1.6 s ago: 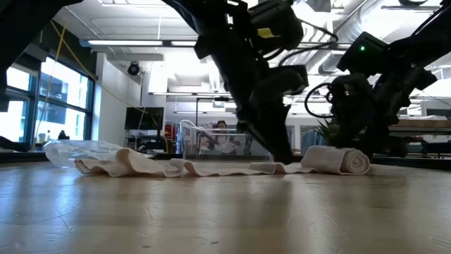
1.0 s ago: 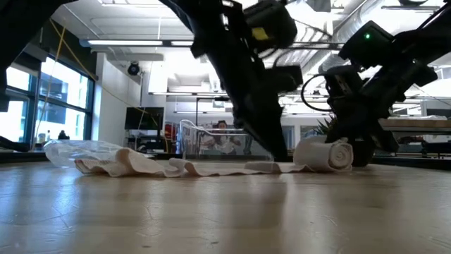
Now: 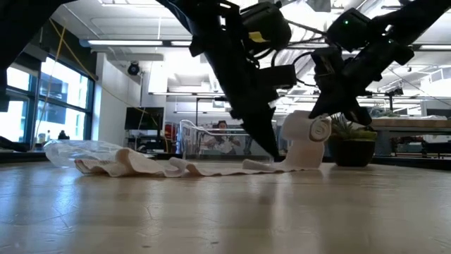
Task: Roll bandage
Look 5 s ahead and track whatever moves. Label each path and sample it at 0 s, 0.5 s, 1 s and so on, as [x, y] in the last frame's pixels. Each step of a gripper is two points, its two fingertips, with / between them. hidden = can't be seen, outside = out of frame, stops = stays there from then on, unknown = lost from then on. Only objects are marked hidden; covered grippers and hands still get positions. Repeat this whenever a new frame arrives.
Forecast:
beige elastic bandage: [213, 160] [222, 160] [232, 160] [239, 160] [239, 161] [238, 163] [233, 163] [224, 163] [212, 162] [207, 167] [207, 167]
robot's left gripper: [276, 150]/[276, 150] [292, 164]/[292, 164] [313, 171]/[313, 171] [316, 171]/[316, 171] [302, 159]/[302, 159] [282, 113]/[282, 113] [279, 95]/[279, 95] [241, 78]/[241, 78] [206, 77]/[206, 77] [209, 76]/[209, 76] [237, 95]/[237, 95]
robot's right gripper: [311, 120]/[311, 120] [314, 120]/[314, 120] [340, 121]/[340, 121] [362, 118]/[362, 118] [363, 126]/[363, 126] [343, 135]/[343, 135] [329, 125]/[329, 125] [315, 128]/[315, 128] [288, 129]/[288, 129] [288, 110]/[295, 118] [330, 131]/[336, 136]

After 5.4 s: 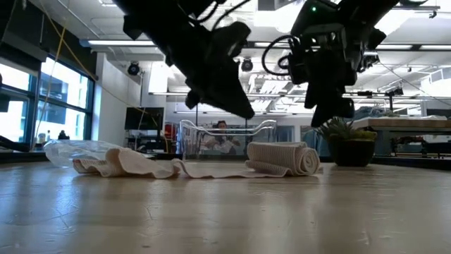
beige elastic bandage: [207, 167] [207, 167] [205, 166] [207, 162] [229, 161] [243, 162] [242, 162] [240, 162] [244, 165] [241, 164] [239, 165]
robot's left gripper: [252, 115]/[252, 115] [256, 139]/[256, 139] [263, 161]/[263, 161] [244, 173]/[244, 173] [203, 168]/[203, 168] [211, 135]/[211, 135] [135, 137]/[135, 137] [85, 164]/[85, 164] [53, 173]/[53, 173] [19, 164]/[19, 164] [43, 151]/[43, 151]
robot's right gripper: [307, 111]/[312, 127] [293, 144]/[303, 158] [288, 164]/[294, 169] [312, 130]/[312, 130] [372, 122]/[372, 122] [381, 139]/[382, 139] [378, 138]/[378, 138] [379, 138]/[379, 138] [415, 145]/[415, 145] stops

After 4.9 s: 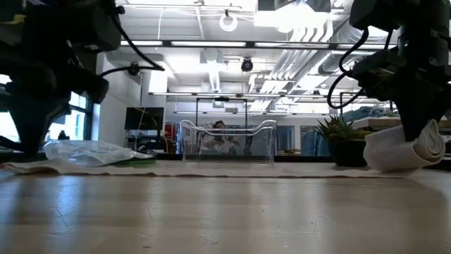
beige elastic bandage: [240, 165] [236, 165] [232, 165] [228, 165] [224, 165] [220, 164] [219, 164] [219, 164] [218, 164] [216, 164] [214, 164]
robot's left gripper: [32, 155]/[32, 155] [116, 149]/[116, 149] [87, 186]/[87, 186] [88, 180]/[88, 180] [97, 169]/[96, 169] [114, 162]/[114, 162] [139, 149]/[139, 149] [151, 142]/[151, 142] [231, 138]/[231, 138] [281, 164]/[281, 164] [285, 158]/[285, 158]
robot's right gripper: [416, 142]/[417, 143] [392, 139]/[393, 140] [389, 142]/[390, 142] [398, 142]/[398, 142] [395, 141]/[396, 142] [375, 140]/[376, 140] [357, 137]/[357, 137] [375, 143]/[375, 143] [375, 143]/[375, 143] [371, 144]/[371, 144] [368, 143]/[368, 143]

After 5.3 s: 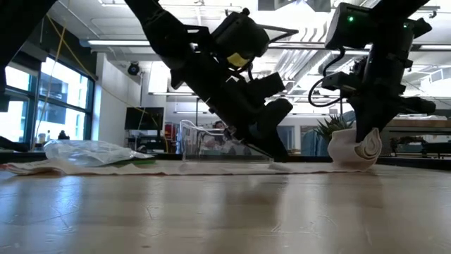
beige elastic bandage: [213, 164] [213, 164] [216, 165] [238, 166] [237, 167] [230, 167] [224, 167] [225, 168] [226, 169] [224, 169] [221, 169]
robot's left gripper: [287, 157]/[287, 157] [281, 167]/[281, 167] [283, 185]/[283, 185] [286, 183]/[286, 183] [292, 180]/[292, 180] [295, 180]/[295, 180] [299, 177]/[299, 177] [298, 177]/[298, 177] [296, 179]/[296, 179] [277, 184]/[277, 184] [260, 176]/[260, 176]
robot's right gripper: [362, 143]/[363, 143] [363, 143]/[363, 143] [376, 143]/[376, 143] [422, 141]/[422, 141] [413, 142]/[413, 143] [403, 145]/[404, 145] [379, 140]/[394, 146] [355, 123]/[373, 133] [409, 139]/[420, 140] [401, 172]/[401, 172] [391, 167]/[391, 167]

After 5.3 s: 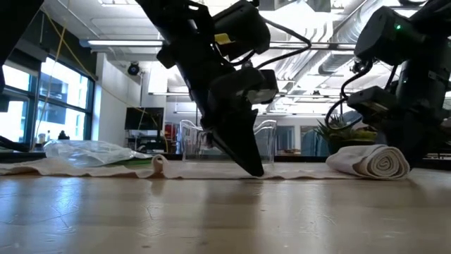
beige elastic bandage: [219, 169] [207, 168] [196, 168] [192, 169] [192, 169] [191, 169] [189, 169] [188, 169] [185, 169] [182, 169] [180, 169]
robot's left gripper: [257, 177]/[257, 177] [257, 177]/[257, 177] [254, 178]/[254, 178] [237, 168]/[237, 168] [224, 171]/[224, 171] [222, 177]/[222, 177] [215, 180]/[215, 180] [207, 184]/[207, 184] [207, 184]/[207, 184] [208, 184]/[208, 184] [212, 179]/[212, 179]
robot's right gripper: [399, 180]/[399, 180] [366, 169]/[366, 169] [342, 152]/[342, 152] [342, 148]/[342, 148] [357, 155]/[357, 155] [353, 182]/[353, 182] [352, 181]/[352, 181] [350, 180]/[350, 180] [326, 177]/[326, 177] [290, 142]/[290, 142] [295, 123]/[295, 123]

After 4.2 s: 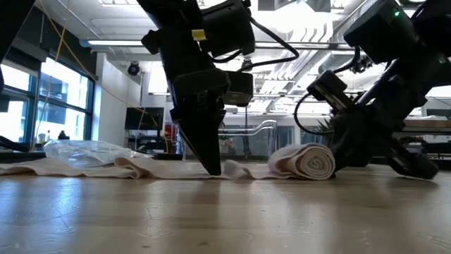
beige elastic bandage: [183, 169] [181, 169] [179, 169] [178, 169] [178, 169] [179, 169] [185, 169] [194, 170] [203, 170] [213, 170] [217, 170]
robot's left gripper: [207, 184]/[207, 184] [208, 184]/[208, 184] [206, 177]/[206, 177] [196, 178]/[196, 178] [197, 178]/[197, 178] [195, 169]/[195, 169] [144, 142]/[144, 142] [91, 166]/[91, 166] [64, 167]/[64, 167] [86, 158]/[86, 158] [124, 173]/[124, 173]
robot's right gripper: [321, 172]/[321, 172] [277, 124]/[277, 124] [318, 125]/[318, 125] [303, 118]/[303, 118] [270, 141]/[270, 141] [280, 162]/[280, 162] [282, 163]/[282, 163] [283, 164]/[283, 164] [312, 177]/[312, 177] [351, 172]/[351, 172] [351, 171]/[351, 171]

